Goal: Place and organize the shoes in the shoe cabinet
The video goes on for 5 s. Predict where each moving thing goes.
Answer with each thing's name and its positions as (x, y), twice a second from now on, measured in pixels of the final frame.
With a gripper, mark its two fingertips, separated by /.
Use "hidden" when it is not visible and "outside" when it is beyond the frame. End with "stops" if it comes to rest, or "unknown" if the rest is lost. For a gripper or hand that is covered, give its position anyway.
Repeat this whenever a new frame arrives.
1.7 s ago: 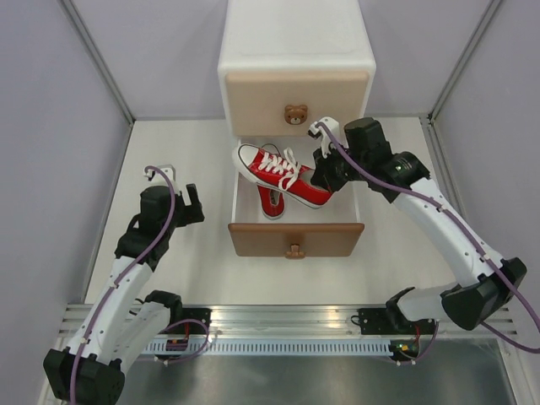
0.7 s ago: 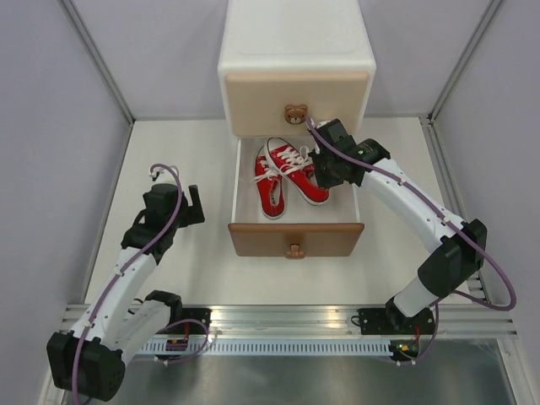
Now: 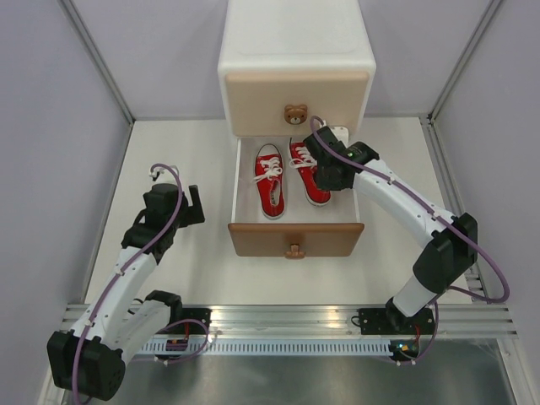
red sneaker: (309, 170) (305, 175) (302, 179) (303, 178) stops
robot's right gripper: (329, 186)/(329, 186) (322, 189)/(322, 189) (318, 198)/(318, 198) (322, 195)/(322, 195) (324, 194)/(324, 194) (324, 195)/(324, 195) (316, 196)/(324, 197) (313, 191)/(326, 193) (309, 166)/(330, 171) (307, 161)/(334, 164) (321, 163)/(351, 161)

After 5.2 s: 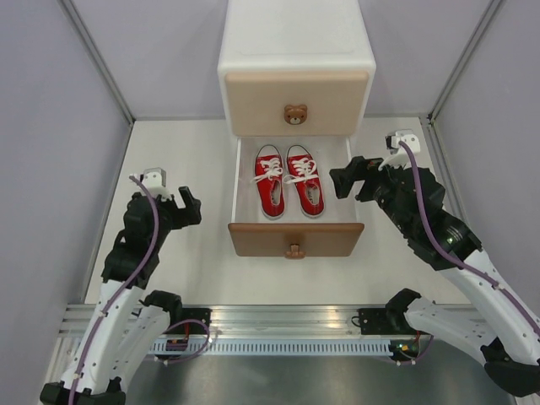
robot's right gripper: (332, 170)/(363, 166) (336, 186)/(365, 181) (304, 181)/(330, 176) (301, 184)/(320, 181) (302, 183)/(317, 182) (300, 184)/(308, 184) (291, 182)/(299, 182) (292, 183)/(304, 183) (305, 183)/(320, 182) (301, 188)/(314, 187) (300, 188)/(301, 188)

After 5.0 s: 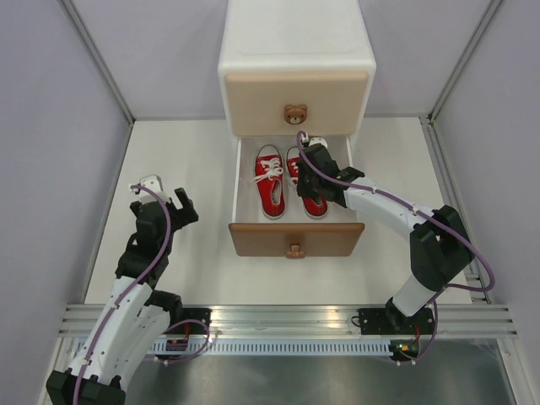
robot's left gripper: (162, 209)/(190, 201) (162, 209)/(190, 201) (162, 209)/(190, 201) (162, 209)/(190, 200) (161, 207)/(189, 199) (170, 192)/(199, 189) (184, 207)/(211, 215) (197, 214)/(221, 228) (216, 219)/(234, 234) (226, 220)/(244, 236) (227, 207)/(249, 219)
robot's right gripper: (300, 188)/(301, 188) (294, 188)/(295, 188) (285, 187)/(302, 188) (286, 183)/(307, 183) (288, 166)/(312, 164) (307, 161)/(335, 156) (333, 191)/(363, 182) (336, 219)/(362, 204) (327, 230)/(350, 212) (328, 230)/(351, 213) (341, 215)/(368, 202)

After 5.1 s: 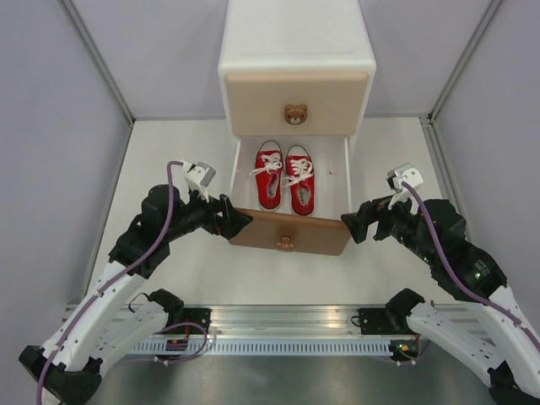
red sneaker: (300, 181) (300, 181) (301, 175) (301, 163) (300, 155) (300, 143) hidden hidden hidden hidden hidden
red sneaker: (269, 175) (269, 175) (270, 171) (271, 161) (271, 152) (272, 140) hidden hidden hidden hidden hidden
brown drawer with bear knob: (290, 193) (290, 194) (292, 189) (296, 178) (294, 172) (294, 156) (294, 145) stops
robot's left gripper: (229, 205)/(250, 216) (231, 192)/(254, 200) (230, 191)/(253, 199) (221, 185)/(246, 194) (225, 199)/(250, 206) (226, 176)/(254, 176) (226, 158)/(253, 151) (220, 158)/(247, 150) (174, 177)/(205, 174) (144, 217)/(174, 215) (146, 223)/(176, 220)
robot's right gripper: (342, 215)/(370, 201) (329, 233)/(352, 217) (332, 223)/(360, 212) (328, 195)/(358, 189) (330, 204)/(359, 198) (327, 173)/(357, 174) (330, 151)/(358, 158) (339, 150)/(367, 158) (378, 159)/(411, 168) (410, 188)/(443, 197) (420, 197)/(453, 206)

